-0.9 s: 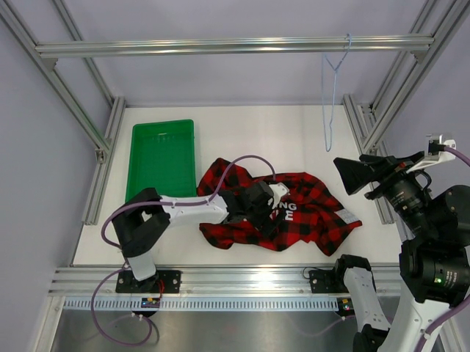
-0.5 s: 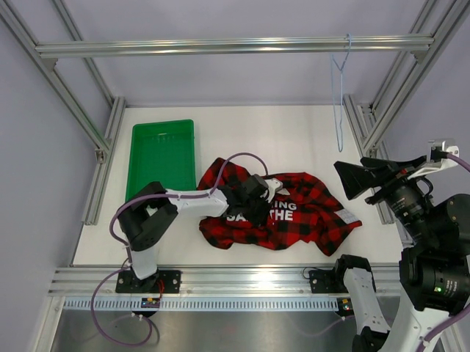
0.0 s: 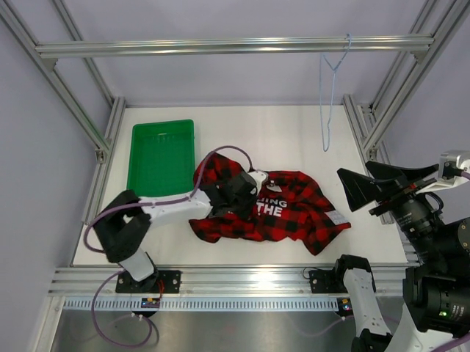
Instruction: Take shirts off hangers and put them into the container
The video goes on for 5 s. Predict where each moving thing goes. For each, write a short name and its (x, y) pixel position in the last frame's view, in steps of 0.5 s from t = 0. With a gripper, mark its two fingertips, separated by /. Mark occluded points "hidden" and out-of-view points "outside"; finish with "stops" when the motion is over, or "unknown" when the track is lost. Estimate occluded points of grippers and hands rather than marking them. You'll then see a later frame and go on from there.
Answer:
red and black plaid shirt: (266, 203) (227, 166) (148, 167) (147, 122) (153, 128) (125, 105) (126, 108) (134, 119) (141, 131) (148, 142) (155, 154)
robot's left gripper: (250, 212)/(251, 212) (190, 102)/(190, 102) (115, 82)/(116, 82) (87, 22)/(87, 22) outside outside outside (101, 17)/(101, 17) (95, 43)/(95, 43) (102, 70)/(102, 70) (136, 99)/(136, 99)
robot's right gripper: (342, 168)/(369, 161) (342, 170)/(368, 163) (340, 169)/(366, 162) (336, 168)/(360, 161) (333, 168)/(354, 161) (327, 166)/(347, 158) (318, 173)/(334, 163) (315, 171)/(330, 161) (315, 172)/(330, 162) (315, 174)/(331, 164) (316, 177)/(331, 166)

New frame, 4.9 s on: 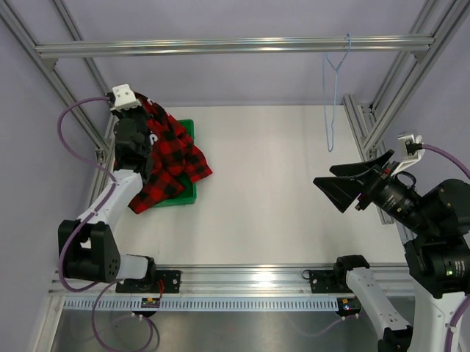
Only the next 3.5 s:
robot's left gripper: (132, 95)/(132, 95) (148, 127)/(148, 126) (159, 157)/(160, 156) (155, 167)/(167, 158) (133, 154)/(151, 140) (181, 164)/(206, 163) (205, 175)/(225, 183) (206, 176)/(227, 186)
robot's right gripper: (316, 177)/(331, 166) (316, 179)/(331, 167) (318, 182)/(334, 169) (322, 187)/(337, 172) (315, 182)/(331, 171) (303, 181)/(321, 181) (296, 183)/(313, 186) (296, 178)/(313, 181)

